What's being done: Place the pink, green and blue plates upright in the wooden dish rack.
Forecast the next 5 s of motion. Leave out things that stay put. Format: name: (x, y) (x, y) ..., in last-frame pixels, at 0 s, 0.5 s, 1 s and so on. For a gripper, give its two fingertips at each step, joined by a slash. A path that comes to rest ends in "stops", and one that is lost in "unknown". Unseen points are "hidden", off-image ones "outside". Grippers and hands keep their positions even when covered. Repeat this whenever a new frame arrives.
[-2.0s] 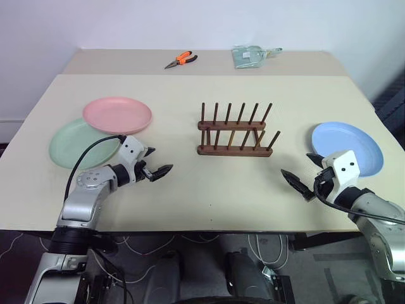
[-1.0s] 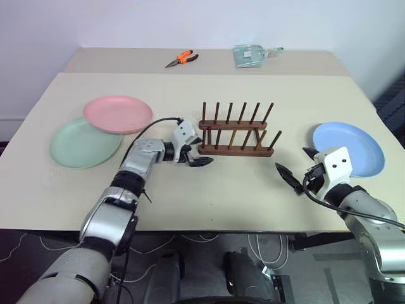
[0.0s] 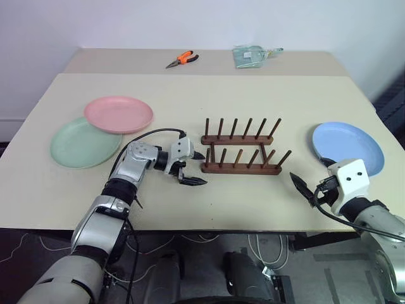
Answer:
wooden dish rack: (242, 149) (242, 143) (242, 136) (234, 133) (236, 132) (238, 132) (239, 132) (239, 132) (237, 132) (234, 132) (239, 132)
pink plate: (118, 115) (120, 116) (123, 116) (115, 118) (115, 117) (117, 116) (158, 95) (225, 62) (254, 70) (272, 62) (281, 60)
left gripper: (208, 182)/(206, 158) (210, 173)/(207, 157) (216, 164)/(213, 158) (198, 165)/(196, 159) (139, 112)/(123, 112) (106, 116)/(103, 121) (135, 101)/(132, 102) (187, 70)/(178, 63) (215, 72)/(211, 72) (180, 34)/(159, 31) (177, 141)/(166, 129)
right gripper: (289, 172)/(320, 158) (281, 171)/(300, 160) (271, 164)/(279, 156) (267, 169)/(282, 158) (260, 174)/(281, 157) (255, 175)/(275, 156) (247, 159)/(265, 133) (237, 132)/(251, 96) (246, 118)/(244, 113) (255, 108)/(256, 103) (275, 80)/(282, 77)

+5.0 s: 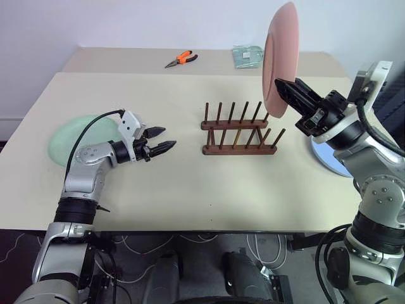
pink plate: (281, 60) (285, 84) (281, 101) (277, 111) (275, 111) (276, 112) (281, 113) (282, 113) (283, 113) (281, 111) (279, 111)
green plate: (84, 141) (84, 141) (82, 142) (83, 141) (81, 143) (86, 140) (100, 134) (103, 133) (118, 134) (194, 54) (211, 75)
left gripper: (177, 141)/(166, 129) (186, 156)/(177, 143) (190, 161)/(182, 147) (187, 163)/(179, 149) (133, 142)/(127, 140) (61, 123)/(59, 136) (68, 148)/(70, 155) (84, 130)/(82, 141) (88, 137)/(89, 142) (156, 35)/(153, 39) (178, 54)/(175, 57)
right gripper: (275, 80)/(282, 77) (285, 94)/(292, 93) (285, 103)/(290, 103) (296, 124)/(312, 116) (279, 164)/(301, 143) (223, 183)/(236, 154) (219, 188)/(230, 159) (221, 193)/(234, 163) (221, 184)/(235, 156) (205, 134)/(216, 95) (218, 110)/(216, 105)

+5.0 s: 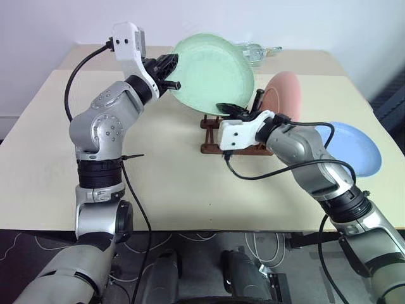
green plate: (211, 75) (242, 48) (261, 78) (254, 94) (249, 110) (250, 110) (249, 110) (247, 109) (248, 109) (247, 109) (250, 110)
blue plate: (346, 149) (344, 149) (344, 148) (344, 148) (346, 149) (355, 132) (371, 88) (387, 43) (284, 18) (230, 60) (221, 94)
left gripper: (178, 54)/(175, 57) (111, 15)/(82, 14) (180, 139)/(167, 126) (188, 149)/(177, 135) (193, 153)/(182, 138) (191, 152)/(180, 137) (188, 149)/(177, 135) (185, 147)/(173, 133) (177, 138)/(164, 124) (179, 145)/(167, 131) (180, 149)/(168, 135)
right gripper: (218, 110)/(216, 105) (232, 84)/(244, 82) (247, 91)/(252, 92) (244, 99)/(251, 100) (259, 84)/(279, 78) (297, 54)/(331, 39) (324, 57)/(347, 47) (351, 60)/(363, 55) (288, 15)/(296, 15) (229, 53)/(236, 53) (219, 84)/(224, 84)

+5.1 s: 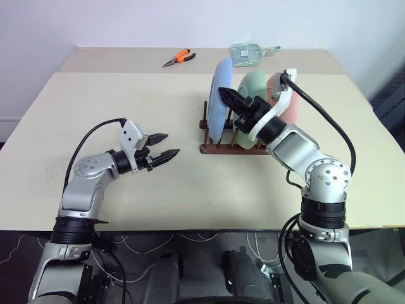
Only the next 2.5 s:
green plate: (251, 110) (261, 111) (265, 111) (262, 111) (255, 110) (247, 110)
blue plate: (220, 100) (219, 106) (219, 108) stops
left gripper: (180, 149)/(168, 135) (183, 152)/(173, 137) (190, 157)/(180, 141) (201, 164)/(193, 147) (194, 165)/(186, 148) (171, 158)/(161, 144)
right gripper: (218, 88)/(223, 88) (242, 97)/(246, 94) (269, 112)/(272, 108) (276, 146)/(278, 143) (266, 143)/(269, 139) (290, 164)/(292, 161)

